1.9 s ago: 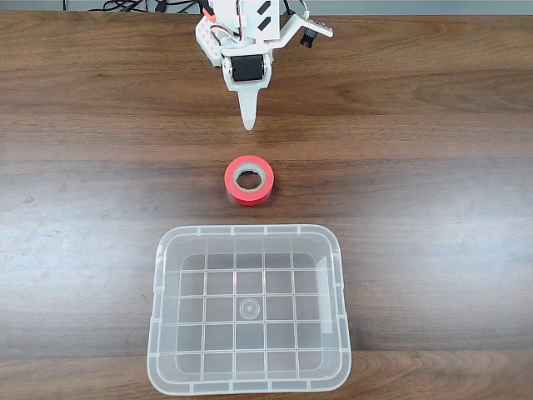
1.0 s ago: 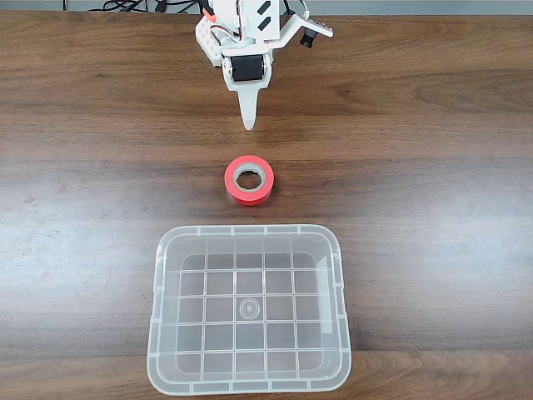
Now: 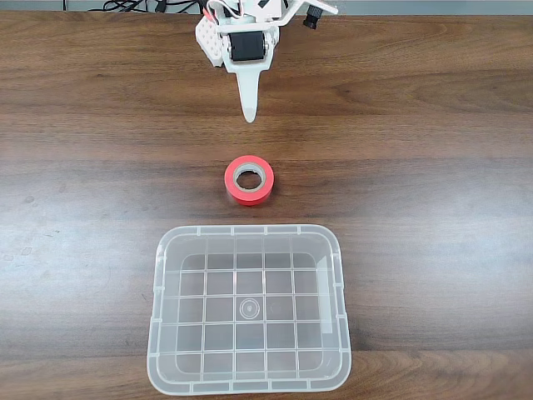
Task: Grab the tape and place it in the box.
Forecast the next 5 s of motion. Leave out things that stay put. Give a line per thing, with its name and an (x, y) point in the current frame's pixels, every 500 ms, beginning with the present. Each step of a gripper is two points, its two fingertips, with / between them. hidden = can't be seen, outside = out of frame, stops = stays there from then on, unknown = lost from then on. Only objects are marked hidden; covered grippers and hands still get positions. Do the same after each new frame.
red tape roll: (249, 180) (249, 180) (249, 180) (249, 180) (249, 180) (249, 180) (248, 179) (243, 175) (239, 161) (242, 177) (250, 216)
gripper: (249, 124)/(249, 124) (251, 102)/(251, 102) (248, 136)/(248, 136) (247, 163)/(247, 163) (246, 161)/(247, 176) (244, 151)/(246, 169) (244, 159)/(246, 170) (238, 157)/(239, 162) (237, 150)/(237, 155) (234, 136)/(235, 140) (247, 138)/(249, 142)

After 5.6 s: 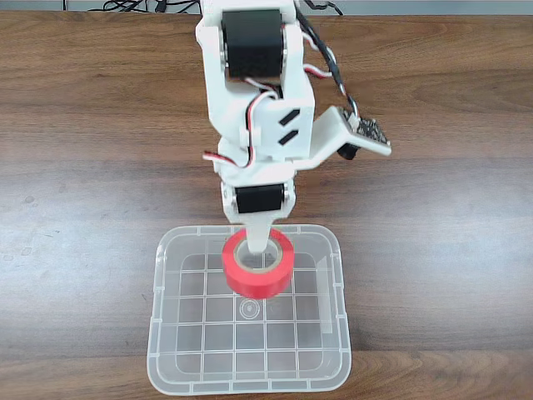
red tape roll: (258, 262) (261, 298) (264, 327) stops
gripper: (255, 241)/(256, 248) (256, 286)/(257, 293) (256, 285)/(258, 302) (255, 275)/(258, 293) (253, 210)/(253, 212) (247, 100)/(247, 100) (243, 85)/(243, 85) (244, 124)/(244, 124) (244, 131)/(244, 131) stops

